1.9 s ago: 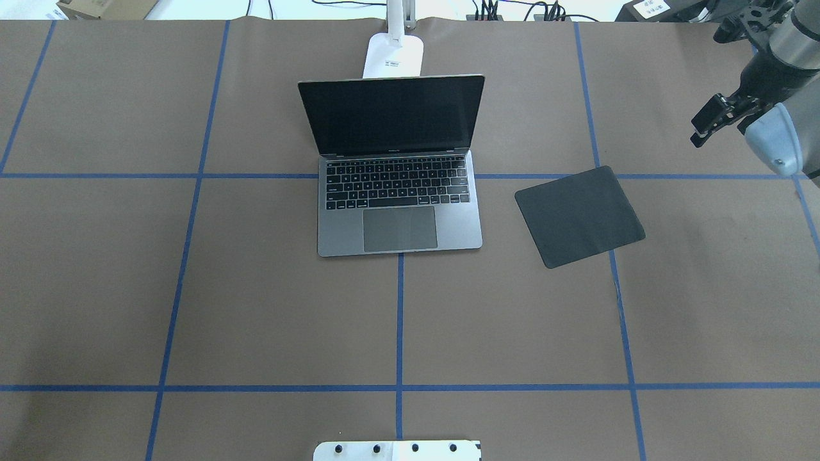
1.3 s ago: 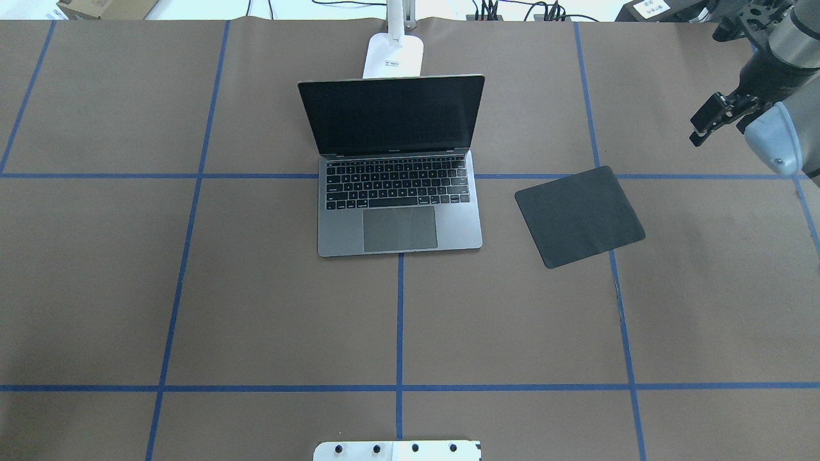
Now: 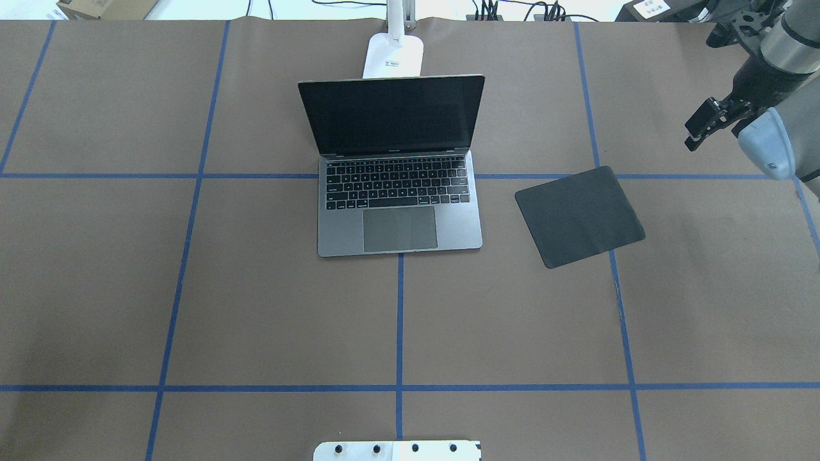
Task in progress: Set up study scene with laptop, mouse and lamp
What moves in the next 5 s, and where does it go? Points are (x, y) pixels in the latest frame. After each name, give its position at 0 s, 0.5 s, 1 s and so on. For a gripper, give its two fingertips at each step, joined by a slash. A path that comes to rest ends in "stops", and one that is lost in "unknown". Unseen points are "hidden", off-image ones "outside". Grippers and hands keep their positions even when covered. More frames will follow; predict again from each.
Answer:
white computer mouse: hidden hidden (65, 433) (160, 377) (259, 324) (369, 284) (461, 249) hidden (545, 223) (557, 237) hidden
robot's left gripper: outside outside (28, 452)/(56, 451) (116, 386)/(145, 387) (227, 333)/(258, 336) (347, 292)/(379, 295) (444, 252)/(476, 254) (490, 224)/(521, 226) (515, 227)/(546, 227) (537, 235)/(569, 232) (540, 231)/(572, 227)
robot's right gripper: (690, 147)/(735, 136) (686, 152)/(731, 141) (678, 156)/(721, 146) (675, 157)/(719, 148) (674, 157)/(718, 148) (674, 158)/(718, 149) (690, 158)/(734, 149) (710, 153)/(756, 146) stops

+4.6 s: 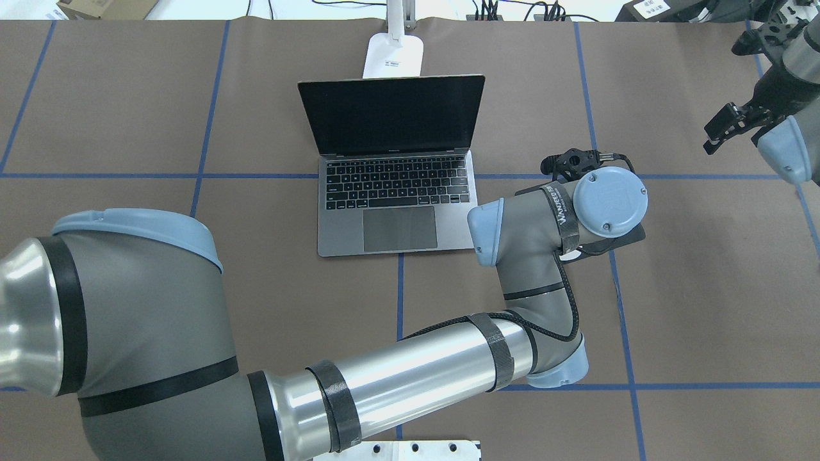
white computer mouse: (559, 239) hidden hidden hidden (553, 220) stops
robot's left gripper: (539, 235)/(571, 232) (539, 231)/(571, 226) (535, 229)/(577, 224) (539, 223)/(585, 216) (509, 206)/(557, 199) (379, 179)/(425, 177) (188, 156)/(231, 166) outside/(34, 162) outside outside outside
robot's right gripper: (710, 151)/(756, 144) (710, 151)/(756, 144) (711, 152)/(757, 146) (710, 151)/(757, 145) (712, 149)/(758, 142) (725, 138)/(772, 133) (727, 135)/(775, 130) (735, 139)/(784, 133) (771, 152)/outside (796, 161)/outside (813, 177)/outside

